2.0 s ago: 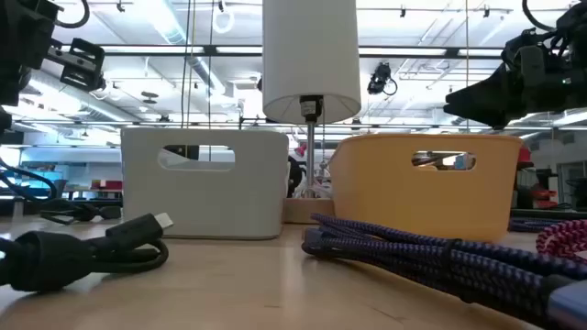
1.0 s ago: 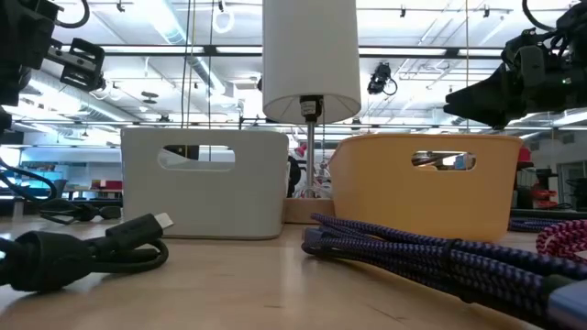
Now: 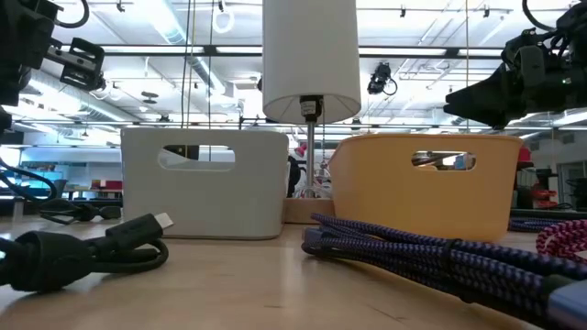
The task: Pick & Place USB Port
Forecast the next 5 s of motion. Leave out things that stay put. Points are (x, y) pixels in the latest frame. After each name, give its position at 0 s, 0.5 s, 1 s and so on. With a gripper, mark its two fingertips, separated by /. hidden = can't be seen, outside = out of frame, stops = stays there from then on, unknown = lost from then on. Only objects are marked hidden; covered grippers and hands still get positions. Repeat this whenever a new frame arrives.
robot's left gripper: outside outside outside (46, 9)/(28, 3) (51, 11)/(34, 4) (104, 33)/(93, 28) (158, 64)/(155, 61) (158, 66)/(156, 63) (158, 71)/(156, 68) (158, 78)/(155, 74) (158, 77)/(155, 74)
robot's right gripper: (445, 100)/(443, 110) (445, 100)/(443, 110) (445, 96)/(443, 111) (445, 93)/(443, 109) (446, 68)/(443, 87) (447, 61)/(444, 80) (444, 67)/(452, 78) (439, 119)/(453, 117) (436, 178)/(456, 173) (434, 211)/(453, 203) (439, 214)/(454, 208)

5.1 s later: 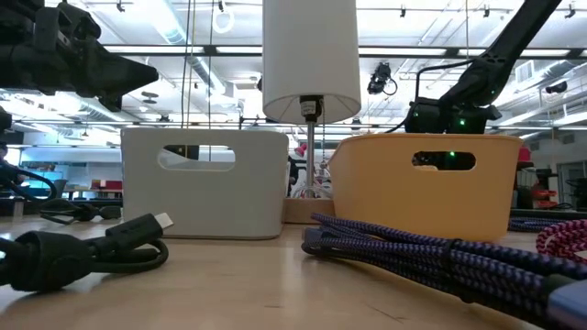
robot's left gripper: (158, 77)/(155, 74) (157, 79)/(155, 76) (157, 80)/(155, 76) (157, 80)/(155, 76) (157, 80)/(155, 76) (157, 79)/(155, 76) (145, 14)/(134, 3) outside outside outside outside
robot's right gripper: (442, 215)/(455, 210) (452, 217)/(456, 215) (442, 202)/(443, 202) (441, 153)/(441, 153) (456, 110)/(456, 110) (460, 10)/(460, 10) outside outside outside outside outside

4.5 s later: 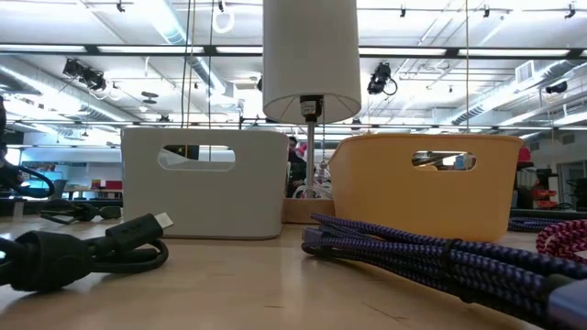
green cable bundle: hidden hidden hidden (245, 38) (209, 86) (200, 114) hidden hidden hidden hidden hidden
robot's left gripper: outside outside outside (241, 38)/(241, 36) (218, 78)/(217, 76) (208, 116)/(208, 112) (210, 128)/(211, 121) (181, 130)/(183, 130) (137, 142)/(143, 146) (131, 177)/(144, 179) (137, 203)/(152, 203)

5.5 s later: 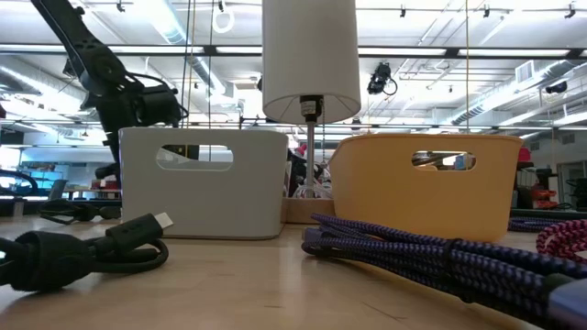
black cable with red strap: hidden (172, 53) hidden hidden hidden hidden (293, 1) (370, 43) (421, 132) (424, 151) hidden
robot's left gripper: (149, 210)/(153, 210) (181, 111)/(182, 109) outside outside outside outside outside outside outside outside (309, 1)/outside
robot's right gripper: outside outside outside outside outside outside outside (381, 15)/(382, 19) (411, 125)/(413, 128) (406, 138)/(412, 149) (401, 119)/(407, 142)

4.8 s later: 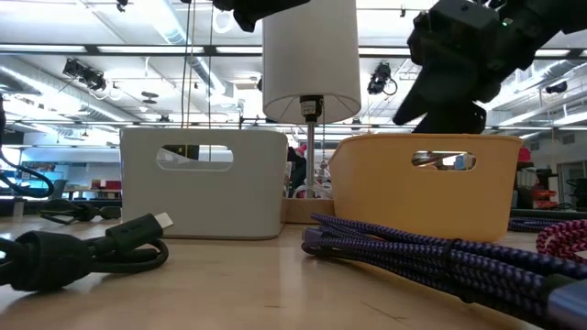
purple braided cable: (543, 225) (543, 225) (543, 225) (543, 225) (542, 220) (537, 192) (448, 33) hidden hidden hidden hidden
robot's left gripper: outside (309, 2)/outside (308, 6)/outside (308, 8)/outside (308, 8)/outside (308, 7)/outside (308, 6)/outside outside outside outside outside
robot's right gripper: (395, 123)/(405, 146) (431, 123)/(436, 137) (527, 162)/(533, 165) outside outside (522, 191)/(522, 191) (430, 30)/(429, 31) outside outside outside outside

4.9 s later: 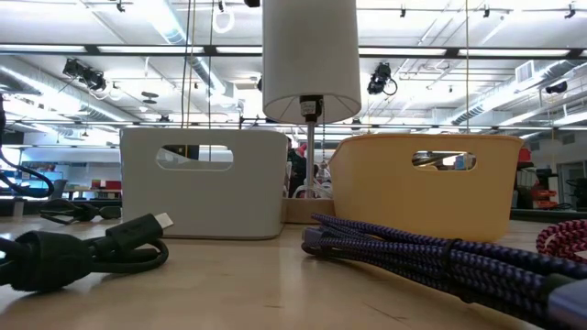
purple braided cable: hidden hidden (265, 33) (231, 68) (205, 94) hidden hidden hidden hidden hidden hidden
robot's left gripper: outside outside (292, 30)/(292, 29) (211, 92)/(212, 91) (198, 99)/(198, 97) (194, 105)/(195, 98) (184, 113)/(185, 106) (89, 147)/(93, 149) (81, 177)/(85, 180) (83, 183)/(92, 185) (77, 210)/(91, 214)

